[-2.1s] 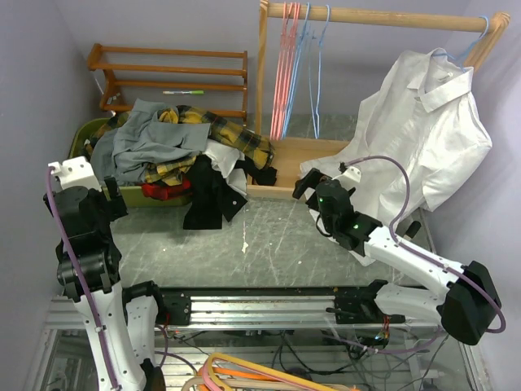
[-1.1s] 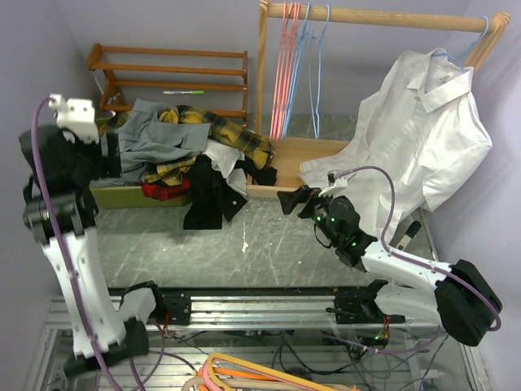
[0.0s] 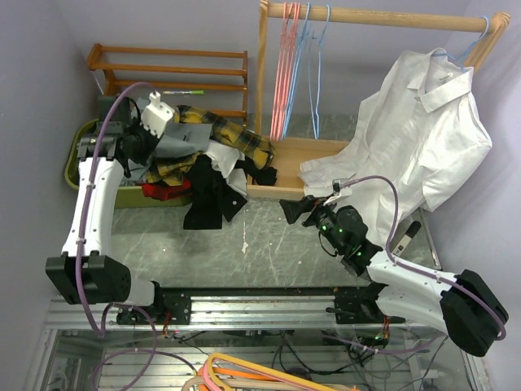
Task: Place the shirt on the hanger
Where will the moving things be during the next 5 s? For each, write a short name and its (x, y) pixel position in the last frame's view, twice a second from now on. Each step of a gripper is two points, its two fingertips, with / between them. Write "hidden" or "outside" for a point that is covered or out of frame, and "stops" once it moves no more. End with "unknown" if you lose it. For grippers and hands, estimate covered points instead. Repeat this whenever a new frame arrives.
grey shirt: (150, 143) (124, 114) (113, 86) (145, 128) (146, 219) (189, 151) (211, 181) (232, 210) (247, 230) stops
robot's left gripper: (151, 152)/(151, 152) (112, 58)/(112, 58) outside (102, 77)/(102, 79) (106, 36)/(107, 38) (178, 3)/(179, 3) (241, 136)/(242, 137) (270, 178)/(274, 206) (170, 161)/(191, 188) (103, 167)/(138, 170) (99, 164)/(135, 166)
robot's right gripper: (281, 200)/(302, 197) (268, 210)/(283, 193) (273, 206)/(288, 183) (289, 173)/(316, 145) (259, 185)/(280, 153) (272, 190)/(296, 162) (335, 198)/(362, 173) (334, 194)/(363, 182) (272, 210)/(296, 188) (218, 270)/(214, 238) (203, 267)/(195, 246)

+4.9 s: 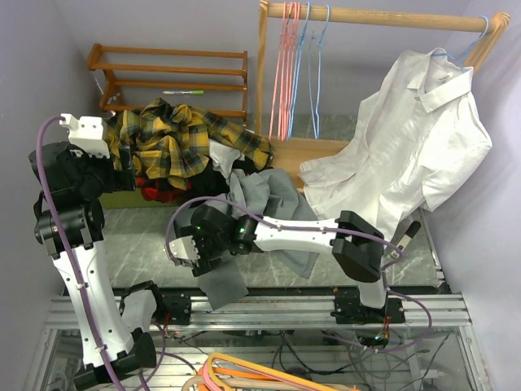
grey shirt: (247, 230) (247, 230) (252, 230) (259, 231) (270, 231) (270, 231) (270, 231) (270, 231) (270, 221) (261, 202) (249, 184)
robot's left gripper: (98, 163)/(133, 165) (105, 168)/(139, 170) (124, 167)/(152, 179) (213, 193)/(220, 217) (228, 208)/(232, 235) (244, 222)/(243, 250) (259, 228)/(255, 256) (263, 232)/(263, 232) (254, 194)/(254, 194) (192, 101)/(192, 101) (198, 118)/(198, 118)
robot's right gripper: (200, 265)/(191, 240) (202, 253)/(201, 251) (239, 217)/(240, 216) (309, 203)/(311, 203) (349, 206)/(350, 206) (346, 203)/(347, 203) (346, 201)/(347, 201) (344, 197)/(345, 198) (340, 171)/(340, 171) (363, 104)/(364, 103) (356, 110)/(356, 109)

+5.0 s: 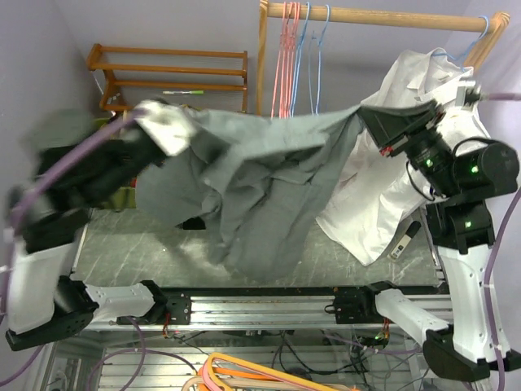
grey shirt: (248, 181) (259, 237) (256, 227) stops
blue wire hanger: (317, 73) (317, 73) (317, 73) (317, 73) (317, 73) (318, 73) (319, 73) (324, 69) (342, 63) (351, 96) (347, 164)
robot's left gripper: (191, 111)/(191, 111) (227, 189)/(227, 189) (232, 148)/(238, 156) (219, 162)/(231, 189) (220, 170)/(241, 188) (226, 166)/(247, 179) (239, 181)/(257, 195) (237, 180)/(255, 193) (245, 184)/(261, 197) (253, 179)/(253, 179) (254, 162)/(254, 162)
robot's right gripper: (357, 105)/(358, 105) (317, 205)/(318, 206) (329, 183)/(331, 184) (334, 159)/(351, 161) (368, 58)/(384, 62) (315, 67)/(331, 72) (310, 78)/(321, 80) (319, 101)/(321, 101) (334, 89)/(335, 89) (357, 127)/(358, 127) (338, 223)/(339, 222)

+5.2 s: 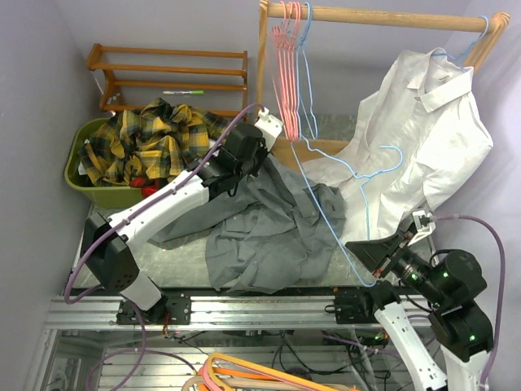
blue wire hanger: (345, 198) (333, 199) (323, 197) (311, 194) (300, 192) (288, 191) (282, 189) (279, 188) (278, 190) stops
robot's left gripper: (258, 155)/(258, 155) (263, 158)/(263, 158) (272, 163)/(272, 163) (271, 155)/(271, 155) (277, 161)/(277, 161) (283, 172)/(283, 172) (255, 159)/(267, 181) (270, 158)/(264, 181) (272, 151)/(268, 175) (273, 162)/(268, 179) (273, 176)/(272, 178)
robot's right gripper: (347, 242)/(348, 242) (335, 259)/(335, 259) (332, 241)/(333, 241) (322, 225)/(322, 225) (310, 220)/(310, 220) (295, 215)/(296, 214) (295, 212)/(295, 212) (295, 213)/(296, 213) (293, 216)/(293, 216) stops

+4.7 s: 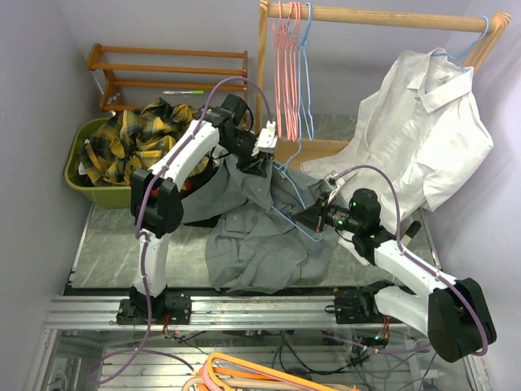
blue wire hanger: (278, 191) (280, 196) (269, 186) (263, 179) (262, 173) (263, 170) (264, 170) (267, 173) (261, 180) (262, 184) (266, 171)
robot's left gripper: (271, 169)/(268, 178) (272, 182)/(272, 182) (245, 178)/(245, 178) (235, 171)/(235, 171) (238, 167)/(238, 168) (239, 166)/(239, 166) (240, 166)/(240, 166) (244, 167)/(244, 167) (239, 172)/(239, 172) (234, 175)/(234, 175) (235, 159)/(235, 159)
robot's right gripper: (292, 216)/(293, 215) (290, 220)/(294, 216) (312, 209)/(331, 200) (311, 220)/(328, 211) (301, 212)/(308, 207) (295, 209)/(300, 203) (293, 207)/(299, 202) (294, 203)/(295, 201) (305, 191)/(305, 191) (320, 179)/(320, 179) (322, 182)/(323, 182)

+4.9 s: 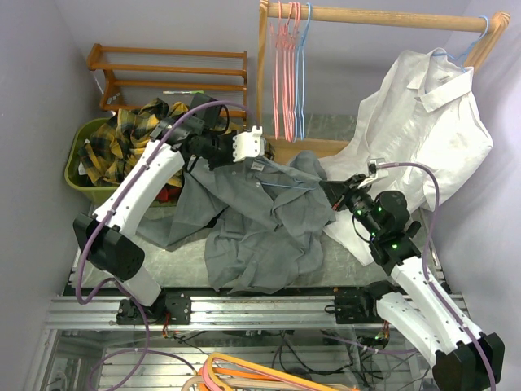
grey shirt: (248, 219) (250, 218) (249, 218) (242, 215) (240, 215) (240, 215) (241, 215) (241, 215) stops
blue wire hanger: (266, 171) (268, 169) (267, 172) (250, 156) (252, 156) (256, 159) (260, 162) (261, 163) (259, 163) (260, 164) (260, 159)
robot's left gripper: (235, 161)/(235, 161) (237, 159)/(237, 159) (240, 164)/(240, 164) (221, 151)/(221, 151) (223, 152)/(223, 152) (234, 159)/(234, 159) (234, 163)/(234, 163) (235, 165)/(235, 165) (224, 160)/(224, 160) (227, 158)/(227, 158) (223, 151)/(223, 151)
robot's right gripper: (322, 181)/(323, 181) (322, 176)/(323, 175) (327, 180)/(328, 180) (342, 180)/(343, 180) (315, 197)/(334, 193) (311, 189)/(324, 181) (305, 182)/(318, 177) (298, 168)/(302, 165) (318, 162)/(319, 162) stops

